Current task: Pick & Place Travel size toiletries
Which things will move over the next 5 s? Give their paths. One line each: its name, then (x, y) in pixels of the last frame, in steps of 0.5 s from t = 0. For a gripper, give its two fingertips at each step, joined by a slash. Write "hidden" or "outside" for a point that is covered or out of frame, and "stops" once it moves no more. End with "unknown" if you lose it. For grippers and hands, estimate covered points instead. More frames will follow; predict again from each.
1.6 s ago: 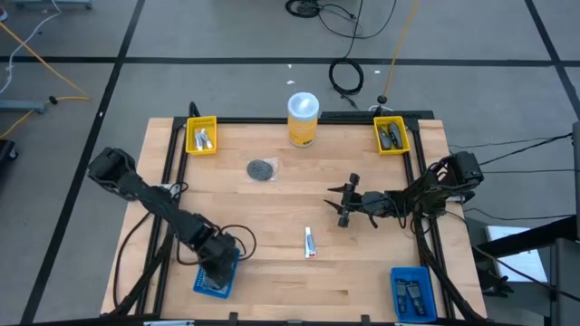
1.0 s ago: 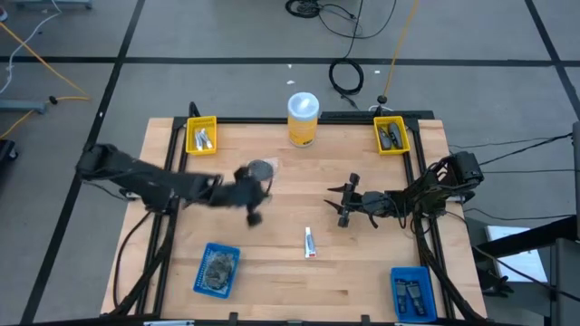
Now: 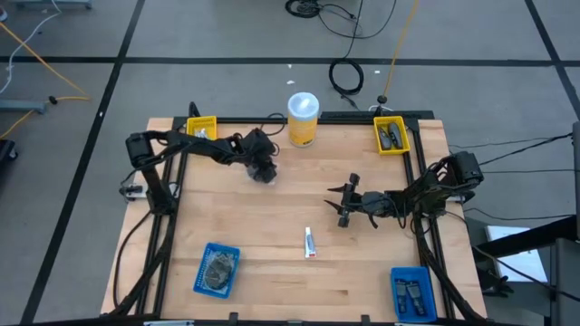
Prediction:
gray round pad in clear wrapper: (262, 171) (261, 173) (260, 175) hidden hidden hidden (264, 207) (258, 198) (258, 198) (262, 199) (263, 206)
robot's left gripper: (272, 159)/(276, 166) (276, 176)/(276, 176) (268, 176)/(269, 178) (272, 171)/(274, 184) (269, 178)/(269, 179) (276, 198)/(276, 198) (260, 195)/(260, 195) (247, 171)/(250, 176) (241, 191)/(251, 199) (248, 191)/(251, 195) (265, 193)/(266, 194)

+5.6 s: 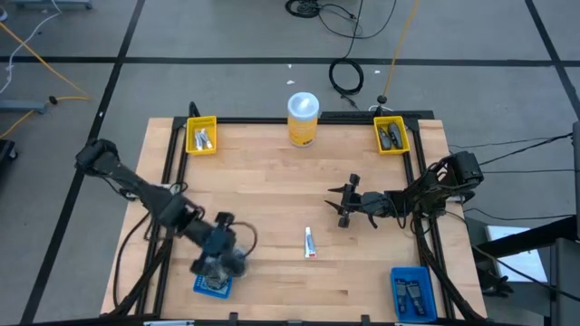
gray round pad in clear wrapper: (228, 265) (221, 265) (218, 271) (217, 275) (217, 275) (214, 273) (202, 264) (190, 252) stops
blue plastic basket: (217, 270) (217, 270) (217, 270) (217, 270) (217, 270) (214, 268) (202, 259) (190, 248) stops
robot's left gripper: (233, 254)/(233, 254) (217, 254)/(217, 254) (222, 254)/(221, 256) (216, 254)/(215, 264) (228, 239)/(226, 247) (219, 243)/(218, 247) (198, 232)/(197, 233) (188, 221)/(188, 223) (188, 220)/(187, 224) (200, 215)/(201, 219) (283, 209)/(283, 214)

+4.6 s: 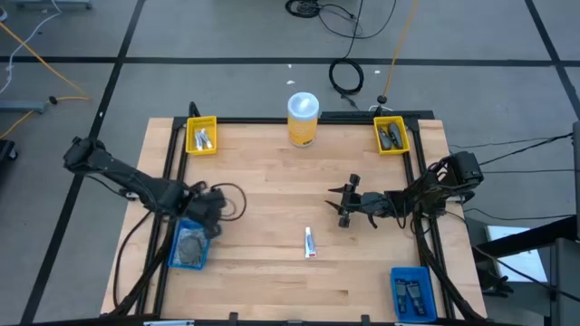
small white toothpaste tube: (310, 243) (310, 243) (310, 243) (313, 241) (316, 244) (289, 209) (232, 161) hidden hidden hidden hidden
robot's left gripper: (217, 211)/(218, 215) (293, 209)/(293, 214) (315, 230)/(309, 241) (310, 229)/(302, 242) (307, 239)/(305, 243) (293, 223)/(293, 226) (218, 162)/(222, 164) (197, 145)/(201, 146) (195, 141)/(199, 142) (195, 139)/(204, 142) (230, 148)/(236, 151)

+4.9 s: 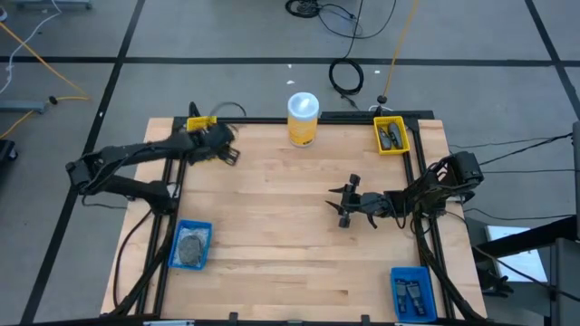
robot's left gripper: (215, 143)/(223, 146) (264, 177)/(267, 182) (269, 181)/(271, 187) (269, 182)/(271, 187) (269, 183)/(271, 189) (261, 182)/(263, 188) (239, 192)/(238, 199) (229, 197)/(228, 204) (229, 194)/(228, 201) (226, 196)/(225, 202) (226, 197)/(225, 204)
robot's right gripper: (325, 200)/(328, 191) (327, 215)/(327, 205) (354, 206)/(352, 196) (369, 202)/(367, 192) (364, 198)/(364, 192) stops

